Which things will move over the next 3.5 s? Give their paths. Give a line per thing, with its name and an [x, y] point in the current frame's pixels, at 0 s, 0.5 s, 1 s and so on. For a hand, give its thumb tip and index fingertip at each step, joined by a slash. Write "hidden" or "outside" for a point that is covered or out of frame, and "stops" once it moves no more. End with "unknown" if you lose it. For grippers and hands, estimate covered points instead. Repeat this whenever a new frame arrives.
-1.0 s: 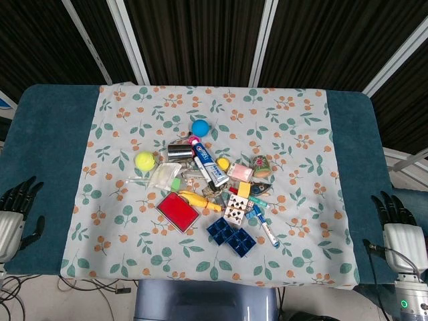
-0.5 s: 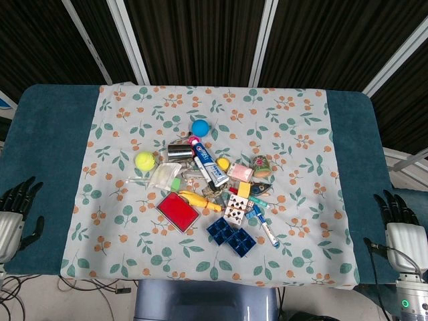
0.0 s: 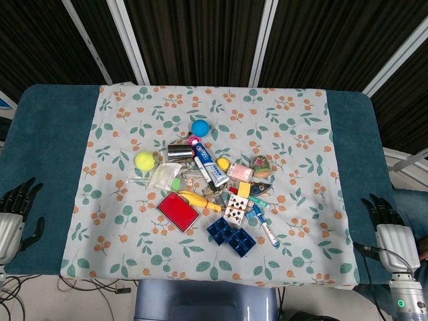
right robot hand: [354, 244]/[362, 199] [320, 225]/[318, 179] [271, 197]/[258, 157] [245, 201]/[233, 168] [245, 202]/[234, 171] [245, 202]/[236, 174] [244, 200]/[235, 173] [245, 191]/[239, 163]

